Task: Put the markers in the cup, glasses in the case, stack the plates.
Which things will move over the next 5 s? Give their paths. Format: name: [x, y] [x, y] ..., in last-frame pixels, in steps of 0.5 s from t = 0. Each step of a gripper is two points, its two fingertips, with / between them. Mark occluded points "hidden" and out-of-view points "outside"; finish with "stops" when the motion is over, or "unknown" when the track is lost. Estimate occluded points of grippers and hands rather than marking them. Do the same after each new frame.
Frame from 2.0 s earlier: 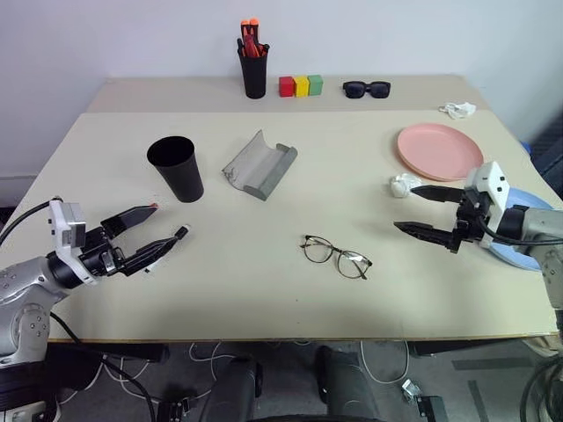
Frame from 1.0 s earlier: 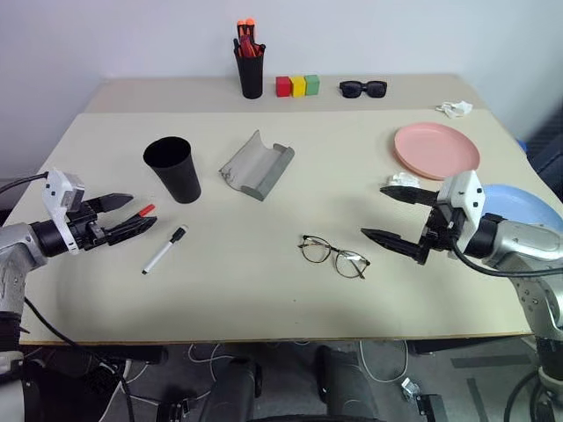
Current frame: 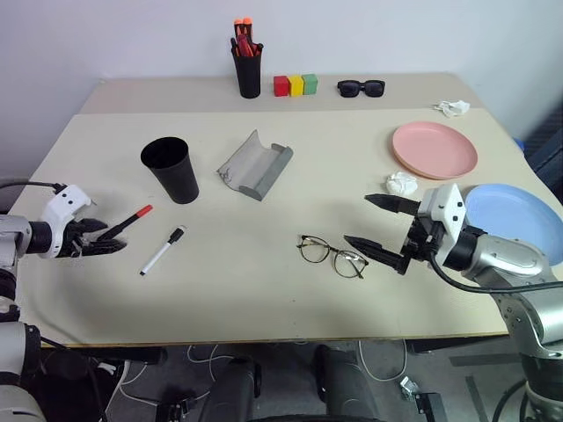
red and black marker: [121, 227] [92, 158] [55, 72] [116, 70] [164, 124] [182, 134] [181, 135] [181, 135] [181, 135] [178, 136] [181, 147]
left gripper: [108, 226]/[128, 244] [94, 174]/[102, 179] [69, 98]/[75, 99] [126, 95]/[133, 95] [144, 112]/[166, 118] [143, 111]/[177, 120] [144, 108]/[178, 116] [161, 124]/[194, 128] [180, 129]/[210, 130] [194, 142]/[223, 141] [182, 173]/[211, 176]
right gripper: [364, 197]/[343, 236] [365, 191]/[344, 231] [360, 186]/[340, 227] [360, 188]/[340, 228] [360, 187]/[340, 226] [360, 184]/[340, 225] [360, 184]/[340, 224] [361, 184]/[340, 223] [359, 183]/[339, 222] [359, 186]/[339, 225] [355, 188]/[339, 230]

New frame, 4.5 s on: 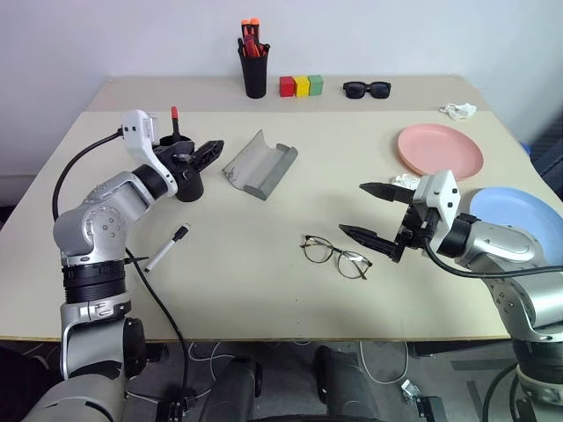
red and black marker: [178, 136] [181, 147] [184, 158] [186, 167] [186, 167] hidden [186, 167] stops
white marker with black cap: [165, 250] [165, 250] [165, 250] [165, 250] [170, 252] [209, 145] [125, 91] [139, 119] [149, 138] hidden hidden
left gripper: [194, 142]/[223, 141] [182, 173]/[211, 176] [170, 203]/[199, 212] [168, 228]/[196, 242] [186, 231]/[192, 235] [216, 113]/[223, 118] [117, 56]/[124, 57] [131, 74]/[152, 81] [153, 91]/[190, 103] [235, 115]/[269, 120] [276, 143]/[308, 146]
right gripper: [359, 186]/[339, 225] [355, 188]/[339, 230] [351, 191]/[339, 236] [349, 192]/[339, 239] [353, 193]/[340, 239] [356, 189]/[343, 235] [355, 189]/[341, 234] [355, 190]/[341, 236] [356, 191]/[341, 236] [357, 186]/[341, 231] [372, 186]/[354, 228]

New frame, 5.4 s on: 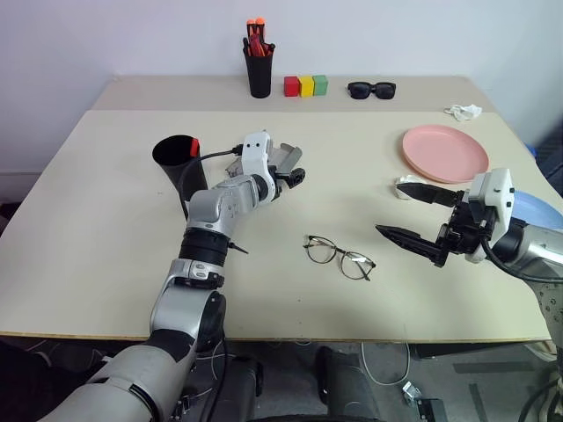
grey glasses case: [265, 166] [270, 166] [275, 165] [277, 172] [267, 199] [257, 214] [249, 217] [245, 218] stops
thin-framed eyeglasses: [335, 256] [335, 256] [335, 256] [335, 256] [335, 256] [335, 256] [335, 256] [335, 256] [335, 256] [332, 250] [315, 223]
left gripper: [275, 169]/[304, 172] [279, 173]/[299, 176] [283, 178]/[294, 180] [274, 191]/[281, 195] [248, 221]/[253, 227] [239, 224]/[240, 240] [239, 206]/[236, 238] [226, 193]/[226, 232] [217, 198]/[220, 240] [218, 197]/[223, 240] [198, 195]/[205, 234]
right gripper: [396, 186]/[375, 226] [393, 185]/[372, 226] [391, 184]/[370, 225] [388, 183]/[368, 224] [384, 182]/[365, 223] [379, 194]/[362, 233] [372, 214]/[357, 250] [348, 210]/[331, 246] [338, 228]/[325, 260] [337, 234]/[331, 251] [318, 210]/[314, 220]

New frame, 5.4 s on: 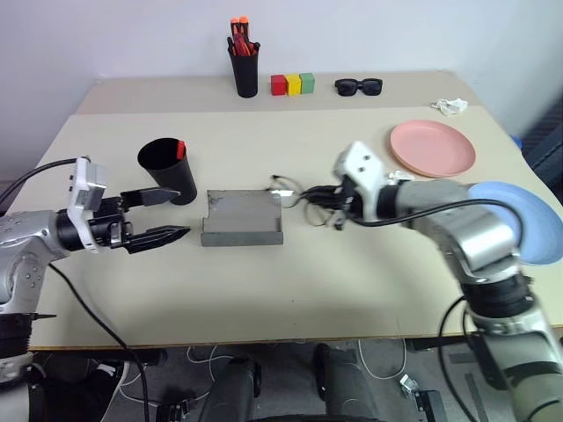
red and black marker: [186, 167] [182, 168] [176, 168] stops
thin-framed eyeglasses: [302, 200] [263, 209] [247, 215] [237, 220] [236, 222] [236, 222] [236, 222] [236, 222] [235, 220] [233, 218] [236, 222]
blue plate: [521, 227] [517, 224] [512, 220] stops
crumpled white paper ball: [405, 185] [401, 183] [397, 181] stops
left gripper: [181, 193]/[191, 229] [165, 195]/[178, 228] [163, 197]/[176, 231] [164, 199]/[176, 233] [165, 199]/[177, 234] [169, 206]/[182, 239] [192, 228]/[204, 257] [208, 232]/[220, 260] [211, 230]/[223, 255] [210, 227]/[224, 248] [212, 216]/[227, 238]
right gripper: [304, 191]/[300, 196] [267, 199]/[263, 205] [250, 207]/[247, 211] [242, 210]/[235, 225] [239, 194]/[223, 228] [261, 149]/[240, 182] [290, 150]/[268, 181] stops

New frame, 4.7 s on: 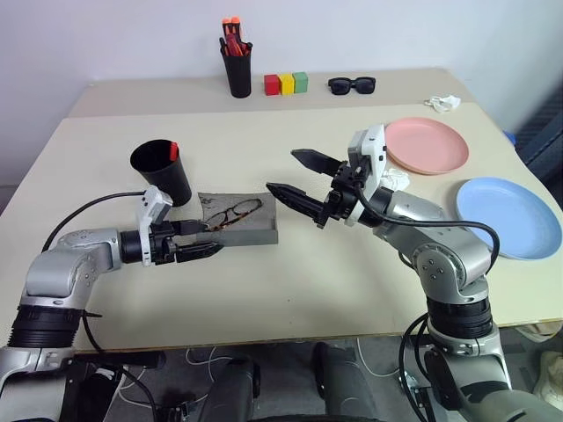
grey glasses case: [237, 219] [237, 219] [243, 218] [243, 218] [244, 221] [243, 231] [243, 233] [243, 233] [243, 233] [236, 234] [236, 234]
thin-framed eyeglasses: [232, 215] [238, 227] [244, 226] [244, 226] [244, 226] hidden hidden hidden hidden hidden hidden
blue plate: [508, 218] [508, 218] [517, 223] [517, 223] [517, 223] [517, 223] [517, 223] [517, 223] [524, 209] [464, 135] [441, 151]
left gripper: [209, 226]/[223, 246] [214, 210]/[229, 233] [225, 175]/[241, 197] [246, 176]/[256, 182] [252, 183]/[259, 187] [251, 214]/[259, 219] [255, 203]/[263, 218] [263, 175]/[271, 204] [261, 166]/[271, 200] [260, 159]/[272, 192] [255, 158]/[269, 191]
right gripper: [290, 152]/[266, 185] [291, 150]/[267, 183] [324, 194]/[308, 233] [330, 194]/[314, 235] [331, 192]/[314, 232] [332, 189]/[313, 229] [374, 193]/[358, 226] [443, 201]/[429, 224] [485, 182]/[479, 189] [430, 143]/[425, 149] [406, 153]/[396, 164]

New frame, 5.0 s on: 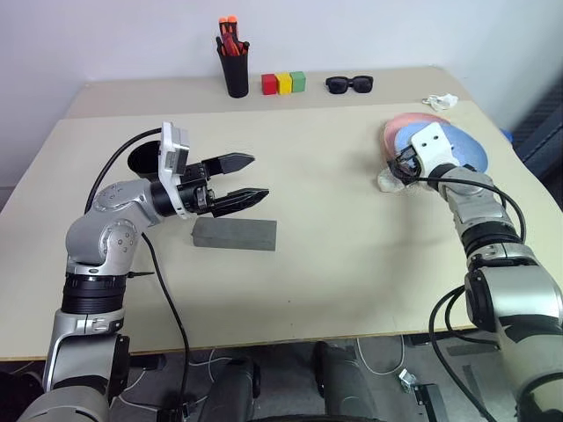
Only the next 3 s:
blue plate: [441, 151] [432, 146] [428, 142] stops
crumpled white paper ball: [394, 180] [394, 180] [392, 179] [386, 173] [399, 165] [413, 157] [418, 154]
left gripper: [255, 158]/[269, 191] [257, 158]/[270, 190] [258, 159]/[270, 192] [253, 161]/[266, 192] [247, 164]/[260, 197] [240, 168]/[253, 201] [233, 196]/[243, 229]
right gripper: [406, 153]/[396, 164] [415, 142]/[384, 160] [404, 176]/[381, 190] [392, 169]/[381, 174] [388, 161]/[375, 172] [384, 153]/[368, 171] [362, 182]/[356, 210]

